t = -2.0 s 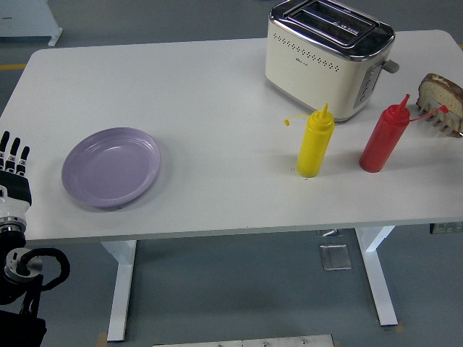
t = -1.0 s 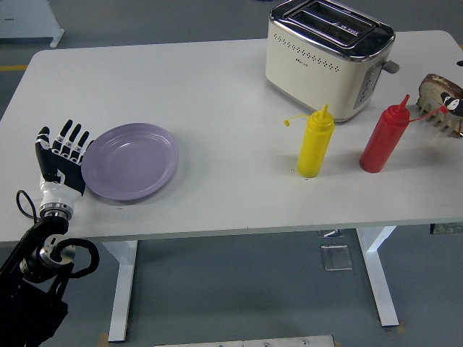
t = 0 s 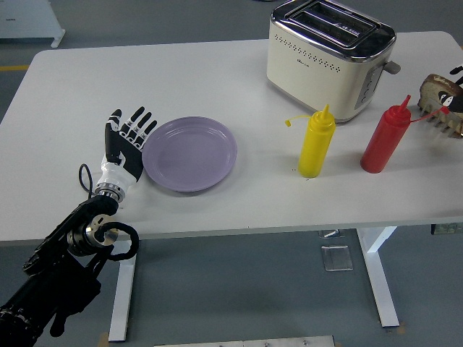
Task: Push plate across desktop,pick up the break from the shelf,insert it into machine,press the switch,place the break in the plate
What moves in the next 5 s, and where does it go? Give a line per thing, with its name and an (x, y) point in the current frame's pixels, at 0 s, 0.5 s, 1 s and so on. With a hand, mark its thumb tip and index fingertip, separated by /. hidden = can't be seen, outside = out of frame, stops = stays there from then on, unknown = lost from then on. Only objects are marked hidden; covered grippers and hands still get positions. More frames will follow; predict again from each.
purple plate: (190, 154) (210, 158) (220, 161) stops
slice of bread: (443, 102) (444, 92) (442, 55) (426, 4) (378, 0) (341, 2) (336, 12) (333, 20) (317, 25) stops
left robot hand: (118, 111)/(143, 108) (145, 109)/(169, 109) (151, 109)/(175, 109) (107, 106)/(132, 102) (25, 96)/(49, 82) (0, 99)/(0, 83) (0, 94)/(0, 78) (0, 93)/(0, 77) (0, 93)/(0, 78) (0, 98)/(0, 82) (0, 102)/(0, 86)
right robot hand: (441, 94)/(451, 72) (452, 78)/(455, 65) (461, 45)/(462, 35) outside outside (362, 0)/(365, 0) (357, 0)/(356, 0) (341, 2)/(342, 0) (321, 8)/(329, 0) outside (417, 27)/(420, 16)

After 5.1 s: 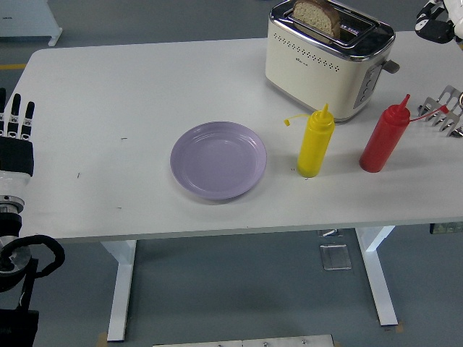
slice of bread: (315, 25) (315, 25) (315, 26) (315, 28) (315, 33) (315, 36) (315, 33) stops
gray toaster lever: (391, 67) (391, 67) (390, 67) (389, 71) (386, 77) (384, 81) (386, 77) stops
right robot hand: (417, 27)/(420, 16) (398, 57)/(399, 47) (385, 68)/(389, 59) (383, 71)/(388, 63) (380, 77)/(385, 69) (379, 80)/(383, 73) (404, 61)/(407, 52) outside outside outside outside

